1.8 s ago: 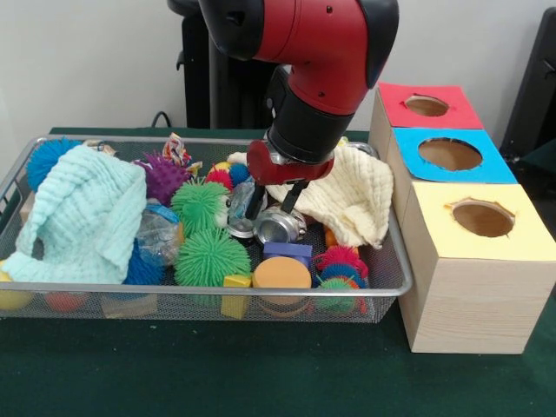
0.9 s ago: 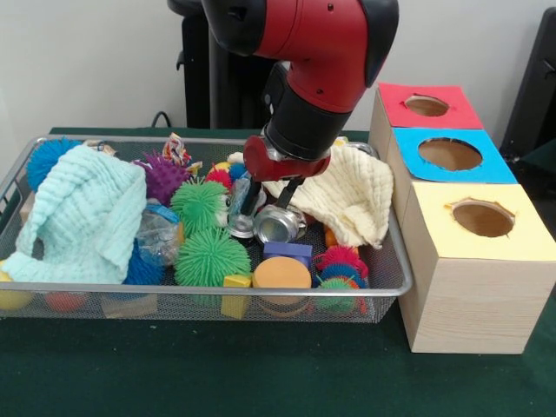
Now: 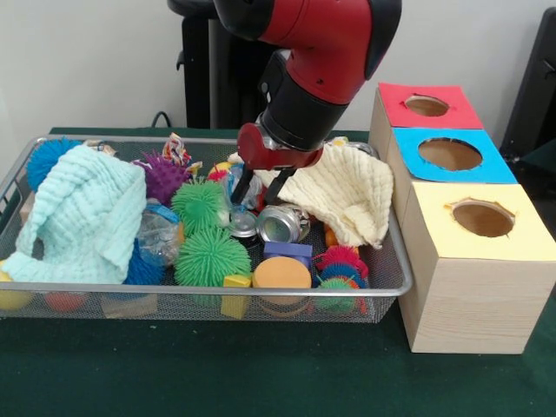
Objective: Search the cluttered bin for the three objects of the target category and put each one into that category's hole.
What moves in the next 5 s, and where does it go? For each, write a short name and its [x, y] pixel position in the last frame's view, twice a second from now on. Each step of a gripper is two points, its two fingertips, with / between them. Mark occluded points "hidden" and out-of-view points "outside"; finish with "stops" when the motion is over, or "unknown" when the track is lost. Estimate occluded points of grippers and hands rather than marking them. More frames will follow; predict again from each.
crushed clear plastic bottle with blue label: [243, 186] [244, 187] [242, 189] [247, 198] [246, 201] [246, 202] [246, 201] [248, 190] [244, 177] stops
crushed silver aluminium can: [283, 224] [284, 224] [285, 224] [295, 228] stops
gripper: [262, 203]/[239, 206] [260, 197]/[237, 200] [255, 210]/[233, 213] [251, 232]/[229, 235] [246, 233]/[225, 236] [246, 234]/[225, 237] [248, 233]/[227, 236] [252, 218]/[232, 220] [240, 204]/[221, 204] [235, 184]/[235, 184] [252, 154]/[252, 154]

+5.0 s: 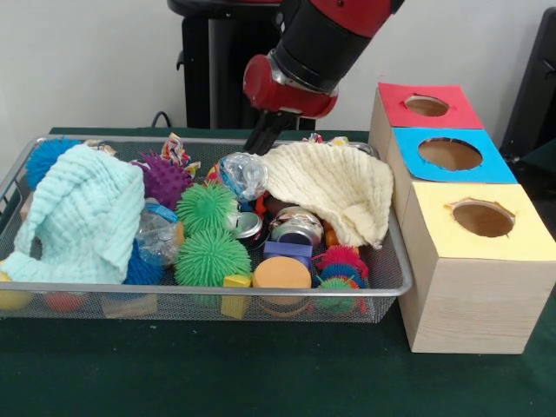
crushed clear plastic bottle with blue label: [242, 176] [242, 176] [243, 176] [246, 171] [246, 166] [249, 169] [253, 171] [254, 169] [258, 165] [269, 126] [277, 111]
gripper: [252, 154]/[252, 154] [251, 162]/[251, 162] [250, 174]/[250, 174] [250, 173]/[234, 174] [243, 167]/[218, 167] [248, 173]/[222, 174] [241, 175]/[231, 175] [241, 175]/[231, 175] [247, 164]/[237, 165] [256, 128]/[245, 128] [267, 115]/[256, 115]

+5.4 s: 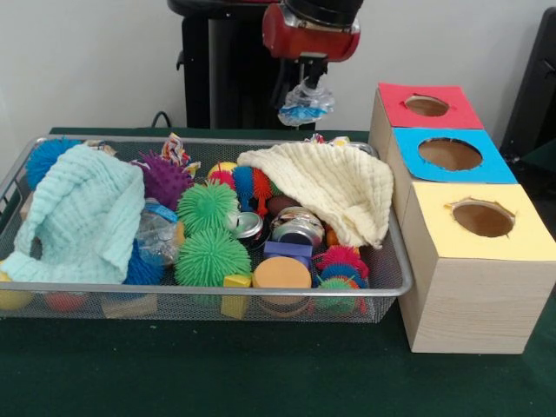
crushed clear plastic bottle with blue label: [307, 104] [334, 88] [379, 91] [419, 109] [442, 123] [458, 139] [468, 150] [478, 152] [478, 149] [467, 144] [454, 144]
gripper: [293, 110]/[282, 110] [324, 92]/[311, 92] [367, 101]/[355, 102] [408, 121]/[396, 122] [428, 129]/[417, 131] [441, 148]/[430, 150] [456, 158]/[444, 161] [463, 162]/[452, 164] [465, 158]/[454, 161] [449, 151]/[439, 153] [434, 149]/[424, 151]

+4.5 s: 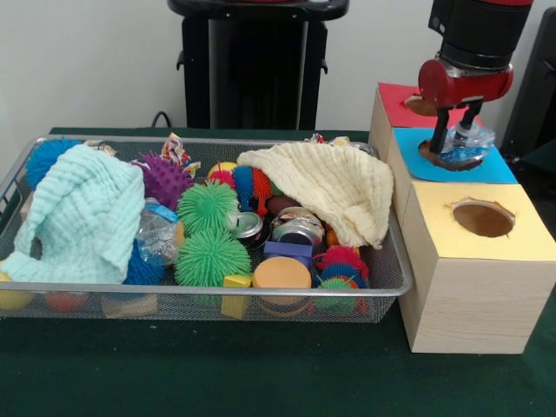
crushed clear plastic bottle with blue label: [467, 144] [454, 144] [448, 144] [449, 144] [453, 146] [453, 147] [452, 148] [452, 149] [448, 150] [445, 151] [444, 152]
gripper: [450, 151]/[440, 153] [435, 149]/[425, 151] [431, 151]/[421, 153] [431, 152]/[421, 153] [439, 153]/[415, 156] [438, 153]/[414, 157] [437, 156]/[413, 159] [437, 157]/[412, 160] [435, 158]/[413, 160] [428, 158]/[408, 159] [429, 162]/[409, 163]

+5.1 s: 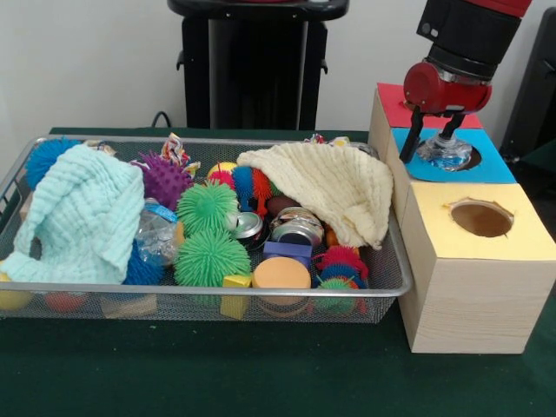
crushed clear plastic bottle with blue label: [444, 152] [444, 152] [446, 155] [445, 147] [443, 130] [432, 95] [431, 102] [455, 152] [438, 151] [456, 139] [480, 143]
gripper: [429, 162]/[409, 162] [428, 162]/[408, 162] [427, 168]/[408, 167] [427, 164]/[408, 164] [428, 137]/[408, 135] [413, 95]/[389, 90] [413, 109]/[387, 104] [439, 158]/[409, 157] [422, 158]/[393, 160] [440, 145]/[413, 149] [465, 152]/[439, 158]

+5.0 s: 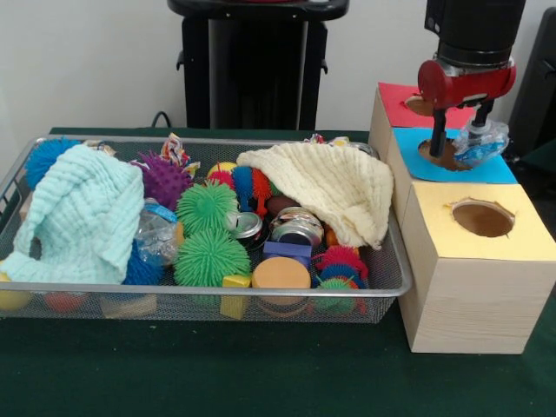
crushed clear plastic bottle with blue label: [480, 143] [472, 149] [469, 148] [469, 136] [483, 123] [477, 109] [459, 111] [445, 118] [436, 120] [449, 130] [474, 143]
gripper: [465, 152]/[440, 158] [457, 158]/[432, 164] [455, 157]/[430, 163] [454, 143]/[429, 149] [467, 128]/[444, 134] [461, 113]/[442, 115] [444, 117]/[425, 117] [423, 124]/[408, 125] [411, 126]/[404, 126] [426, 138]/[419, 138] [472, 155]/[464, 155]

